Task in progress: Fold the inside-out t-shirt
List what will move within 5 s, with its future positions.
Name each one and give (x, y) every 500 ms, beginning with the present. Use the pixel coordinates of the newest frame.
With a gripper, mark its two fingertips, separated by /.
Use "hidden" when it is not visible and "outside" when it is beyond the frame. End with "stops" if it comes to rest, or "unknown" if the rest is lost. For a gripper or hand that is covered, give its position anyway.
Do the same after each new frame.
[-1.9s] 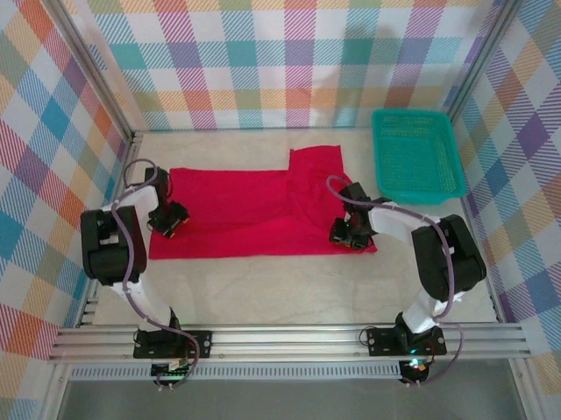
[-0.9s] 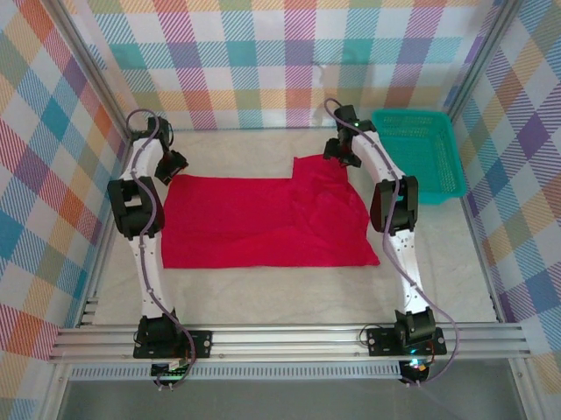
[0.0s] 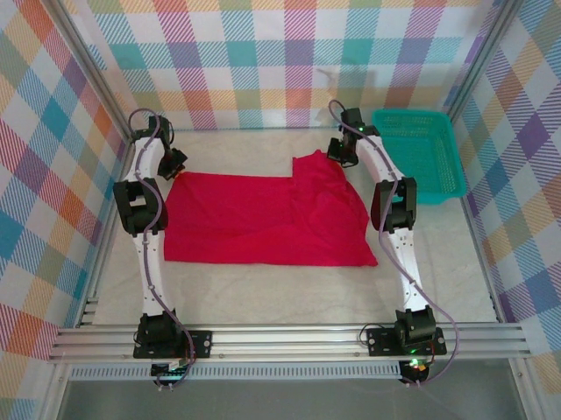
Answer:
red t-shirt: (266, 216) (266, 218) (265, 225) (263, 234) stops
robot's left gripper: (178, 174)/(179, 173) (180, 182)/(180, 182) (170, 188)/(170, 188) (157, 218)/(157, 218) (154, 229)/(155, 228) (157, 221)/(167, 211) (182, 218)/(191, 210) (185, 220)/(194, 212) stops
robot's right gripper: (333, 158)/(333, 158) (331, 141)/(331, 141) (344, 184)/(344, 184) (357, 217)/(358, 217) (361, 233)/(362, 233) (344, 224)/(356, 226) (309, 216)/(324, 217) (310, 225)/(311, 225) (303, 236)/(322, 235) (308, 219)/(326, 221) (330, 255)/(347, 259)

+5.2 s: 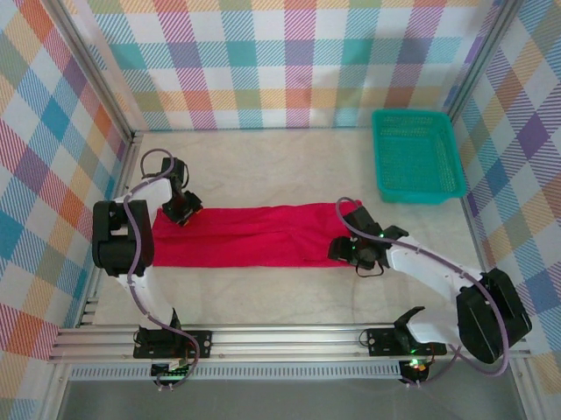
red t-shirt: (261, 236) (261, 236) (261, 241) (261, 241) (260, 241) (280, 238) (261, 234) (240, 239) (225, 241) (236, 235) (253, 235)
robot's left gripper: (187, 221)/(196, 213) (188, 221)/(196, 213) (182, 225)/(190, 216) (181, 226)/(189, 217) (184, 230)/(192, 221) (184, 215)/(193, 204) (174, 217)/(180, 205) (160, 214)/(165, 201) (166, 231)/(170, 219) (203, 215)/(209, 206) (211, 202)/(225, 191)
robot's right gripper: (333, 253)/(353, 258) (325, 228)/(344, 232) (342, 234)/(370, 243) (343, 240)/(365, 245) (344, 236)/(345, 236) (363, 217)/(364, 217) (309, 198)/(310, 198) (220, 209)/(221, 208) (229, 223)/(241, 221) (277, 231)/(279, 231) (299, 233)/(305, 234)

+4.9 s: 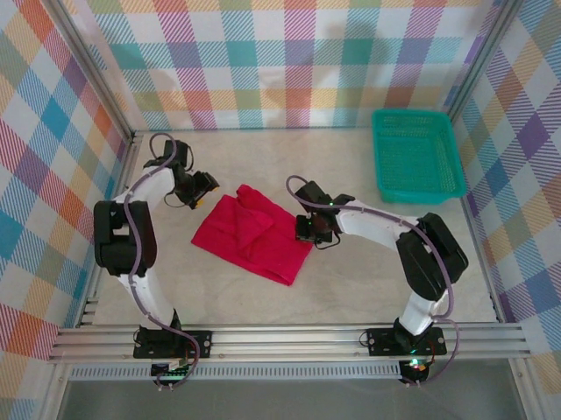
red t-shirt: (253, 235) (253, 235) (253, 234) (252, 234) (255, 238) (259, 245) (259, 245) (258, 243) (253, 238) stops
robot's left gripper: (204, 201)/(216, 190) (247, 216)/(264, 213) (207, 222)/(214, 220) (192, 230)/(210, 220) (218, 236)/(230, 229) (228, 204)/(241, 197) (238, 216)/(248, 210) (236, 207)/(237, 207) (221, 204)/(222, 203) (199, 200)/(225, 187) (207, 197)/(228, 185)
robot's right gripper: (300, 237)/(305, 238) (297, 232)/(303, 233) (295, 238)/(300, 239) (284, 232)/(293, 233) (279, 254)/(287, 254) (283, 231)/(298, 231) (290, 215)/(303, 215) (291, 210)/(292, 210) (282, 200)/(285, 200) (275, 198)/(294, 198) (276, 185)/(295, 186)

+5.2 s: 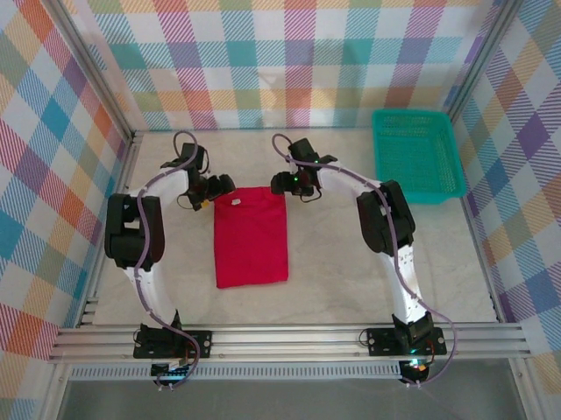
red t-shirt: (251, 237) (251, 237) (251, 235) (257, 200) (258, 176) (263, 210) (262, 211) (261, 208) (260, 208) (257, 173) (257, 163)
robot's left gripper: (208, 203)/(230, 192) (220, 202)/(229, 196) (232, 198)/(233, 197) (233, 172)/(234, 171) (230, 132)/(231, 132) (236, 225)/(237, 224) (234, 203)/(235, 203) (228, 199)/(236, 195) (226, 198)/(238, 188) (234, 177)/(244, 169) (230, 165)/(244, 157)
robot's right gripper: (275, 190)/(293, 191) (270, 194)/(282, 195) (271, 195)/(272, 195) (276, 167)/(277, 167) (286, 142)/(287, 142) (295, 230)/(296, 230) (290, 198)/(291, 198) (287, 199)/(297, 201) (274, 198)/(280, 201) (269, 179)/(275, 183) (269, 159)/(278, 164)

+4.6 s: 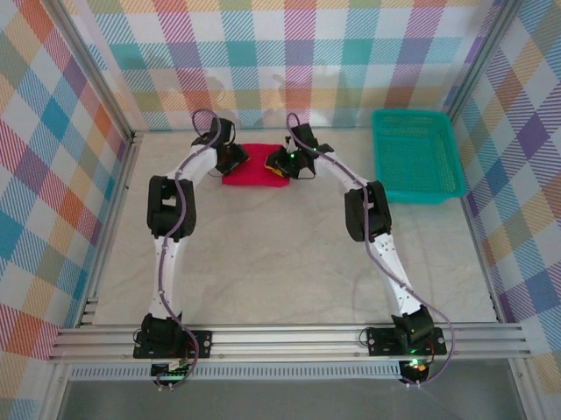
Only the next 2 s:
robot's left gripper: (233, 168)/(243, 159) (223, 166)/(243, 156) (182, 176)/(215, 170) (167, 221)/(198, 218) (171, 215)/(201, 210)
robot's right gripper: (268, 165)/(274, 170) (270, 153)/(282, 158) (332, 171)/(364, 165) (373, 204)/(403, 204) (374, 202)/(404, 204)

